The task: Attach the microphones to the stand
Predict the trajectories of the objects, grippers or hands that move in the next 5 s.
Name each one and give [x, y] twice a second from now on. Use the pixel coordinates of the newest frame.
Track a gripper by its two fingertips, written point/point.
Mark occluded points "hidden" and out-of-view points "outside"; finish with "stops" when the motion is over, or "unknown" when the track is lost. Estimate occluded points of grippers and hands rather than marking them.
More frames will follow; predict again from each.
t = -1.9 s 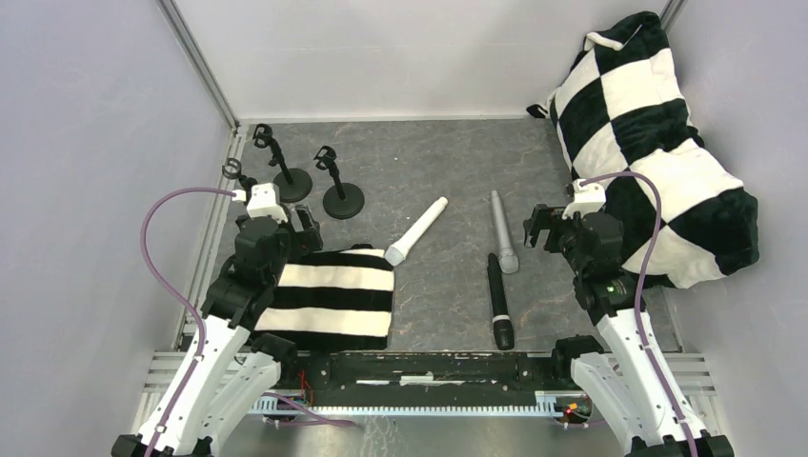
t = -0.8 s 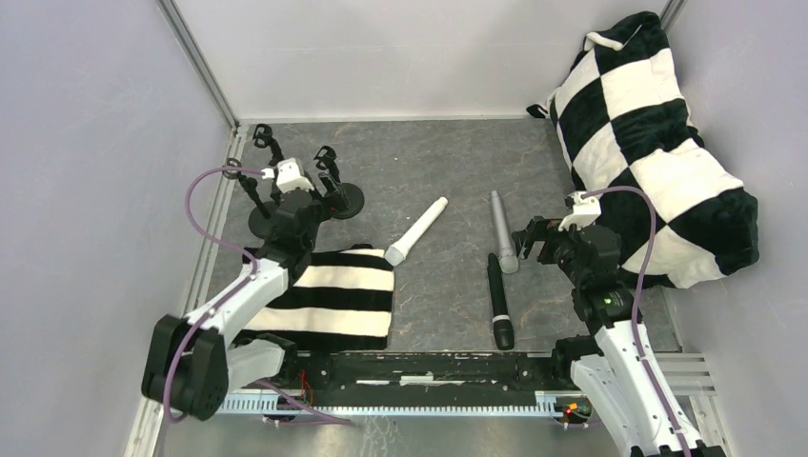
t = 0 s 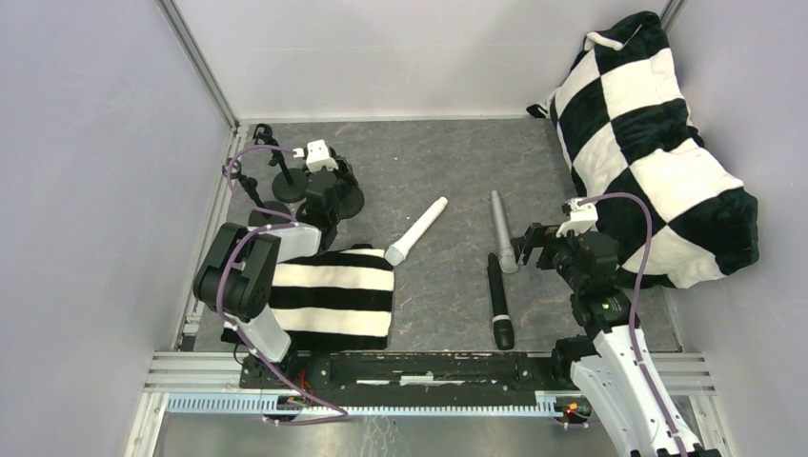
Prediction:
black microphone stand: [340, 184] [346, 183] [388, 198] [400, 206] [408, 211] stops
white microphone: [415, 232] [415, 232] [415, 232] [441, 249] [464, 263] [476, 268] [476, 268] [476, 268] [476, 268] [460, 263] [429, 263]
robot's left gripper: [331, 170]/[349, 165] [340, 165]/[349, 164] [388, 180]/[397, 183] [407, 193]/[419, 200] [391, 207]/[415, 218] [430, 250]/[455, 262] [459, 278]/[484, 292] [455, 297]/[477, 309] [457, 297]/[472, 307] [442, 282]/[458, 293] [398, 279]/[413, 291]
robot's right gripper: [512, 238]/[546, 236] [516, 238]/[550, 237] [499, 244]/[529, 236] [491, 249]/[519, 234] [493, 248]/[521, 237] [505, 242]/[536, 238] [510, 245]/[542, 243] [510, 245]/[542, 243] [507, 244]/[539, 240] [498, 236]/[526, 219] [460, 263]/[478, 223]

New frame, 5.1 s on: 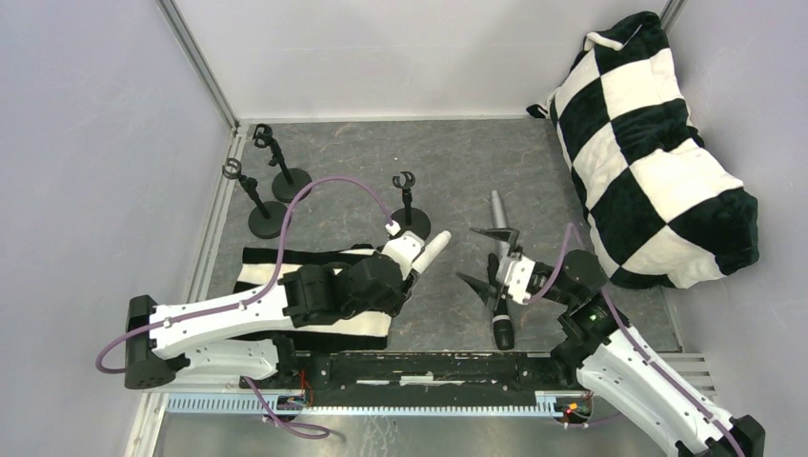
white microphone: [419, 264] [423, 263] [425, 263] [432, 259] [450, 237] stops
robot's left gripper: [393, 281]/[408, 293] [393, 280]/[408, 293] [399, 283]/[414, 296] [394, 260]/[424, 287] [395, 247]/[425, 272] [420, 243]/[446, 271] [431, 249]/[442, 261] [434, 254]/[444, 266] [436, 256]/[445, 268] [433, 252]/[443, 264] [429, 249]/[446, 266]
robot's right gripper: [456, 272]/[468, 231] [422, 304]/[418, 267] [416, 281]/[415, 264] [423, 264]/[426, 256] [455, 225]/[465, 220] [448, 223]/[455, 221] [441, 224]/[449, 220] [429, 225]/[440, 220] [424, 219]/[437, 215] [420, 219]/[431, 215] [419, 219]/[427, 216]

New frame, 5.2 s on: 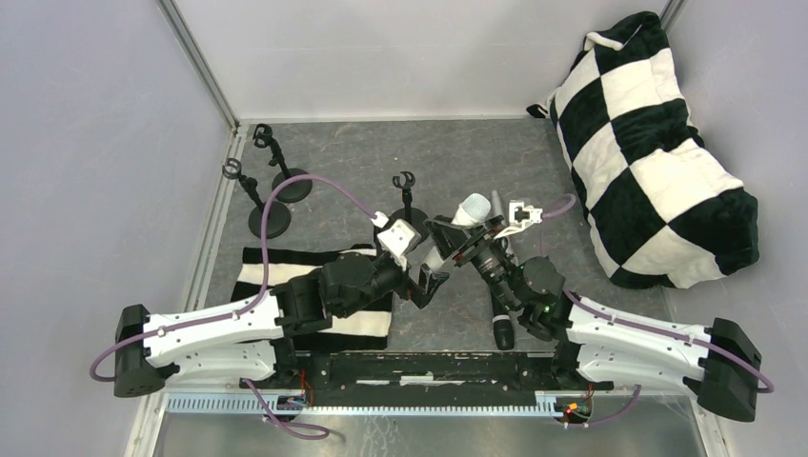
black microphone stand: [408, 211] [408, 211] [408, 211] [408, 211] [409, 211] [411, 215] [416, 227] [417, 235] stops
white microphone: [456, 232] [479, 251] [483, 255] [485, 254] [487, 251] [486, 245] [475, 233] [452, 215] [434, 198] [427, 196] [419, 194]
robot's left gripper: [418, 245]/[447, 272] [382, 249]/[415, 262] [371, 229]/[402, 237] [396, 194]/[424, 203] [409, 181]/[427, 188] [420, 185]/[428, 190] [429, 202]/[435, 208] [431, 209]/[436, 215] stops
robot's right gripper: [427, 218]/[436, 215] [458, 233]/[472, 227] [456, 244]/[469, 236] [461, 239]/[475, 230] [465, 236]/[479, 227] [463, 233]/[477, 224] [453, 219]/[467, 209] [423, 205]/[435, 190] [401, 181]/[412, 165] [392, 179]/[402, 162] [389, 186]/[398, 169]

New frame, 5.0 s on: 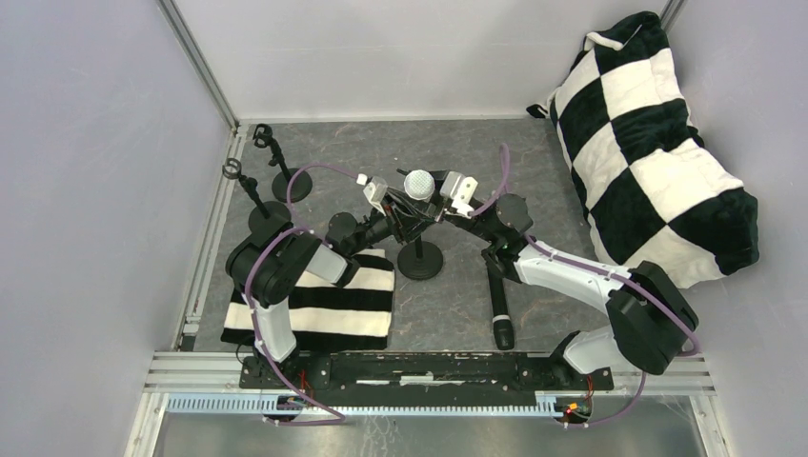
robot's right gripper: [389, 186]/[398, 169] [391, 186]/[400, 170] [394, 189]/[403, 173] [393, 187]/[400, 171] [394, 186]/[402, 172] [396, 187]/[404, 174] [397, 188]/[404, 175] [402, 195]/[411, 179] [409, 200]/[423, 172] [442, 233]/[460, 206] [458, 249]/[479, 226]

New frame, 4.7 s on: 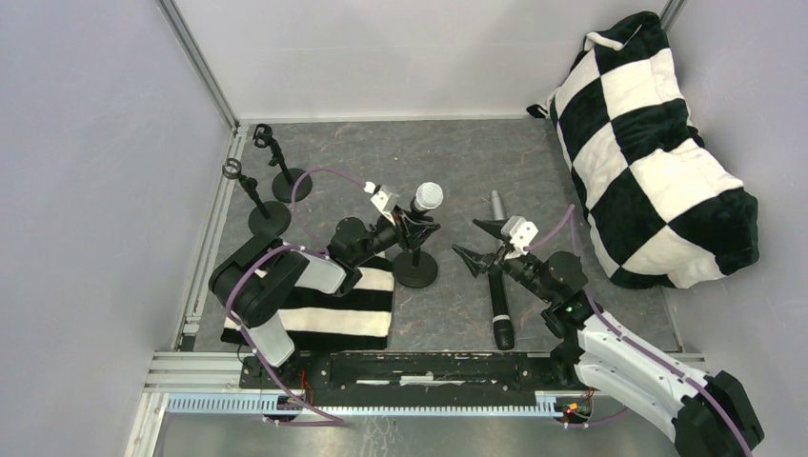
black microphone stand: [415, 246] [418, 240] [420, 233] [420, 231] [420, 231] [420, 231] [420, 229] [423, 213] [443, 158] [472, 154] [495, 150]
white microphone: [425, 199] [427, 199] [428, 198] [428, 198] [428, 198] [428, 198] [429, 196] [430, 183] [457, 126] [486, 119] [510, 114]
robot's left gripper: [434, 218]/[439, 224] [436, 191]/[445, 195] [419, 205]/[438, 213] [390, 225]/[423, 236] [363, 237]/[396, 243] [350, 244]/[384, 247] [336, 238]/[370, 238] stops
robot's right gripper: [453, 244]/[472, 220] [459, 254]/[479, 231] [458, 262]/[477, 240] [455, 265]/[475, 245] [438, 251]/[457, 231] [418, 229]/[435, 212] [410, 216]/[418, 208] [411, 206]/[416, 200] [442, 132]/[449, 127] [487, 128]/[494, 126] [490, 143]/[506, 138]

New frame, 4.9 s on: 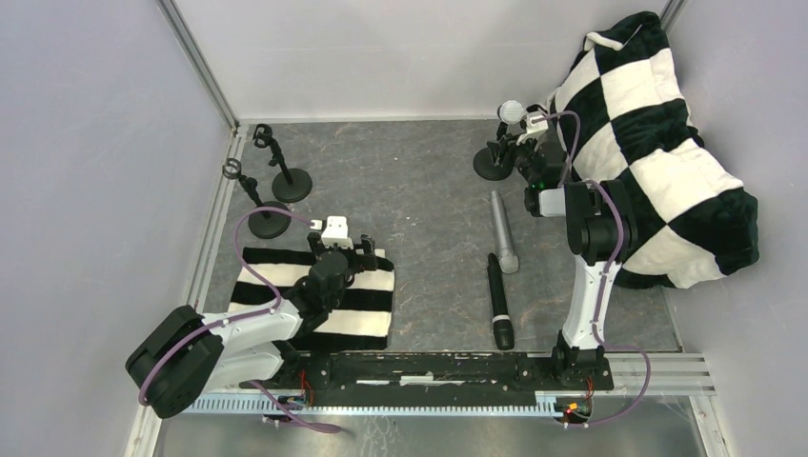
silver microphone: [504, 232] [504, 232] [504, 232] [506, 232] [510, 231] [485, 240] [452, 249] [418, 258] [425, 242] [423, 230] [418, 215]
robot's left gripper: [338, 239]/[371, 240] [338, 239]/[371, 240] [340, 238]/[373, 240] [340, 238]/[373, 240] [342, 238]/[375, 240] [345, 232]/[378, 234] [346, 200]/[380, 208] [358, 212]/[386, 236] [371, 234]/[392, 262] [382, 238]/[395, 259] [386, 237]/[394, 248]
robot's right gripper: [490, 141]/[504, 136] [504, 162]/[524, 159] [496, 219]/[519, 218] [493, 233]/[512, 232] [502, 232]/[515, 230] [502, 207]/[514, 202] [447, 246]/[454, 233] [421, 262]/[422, 248] [414, 249]/[411, 240] [406, 234]/[403, 226] [412, 234]/[408, 217]

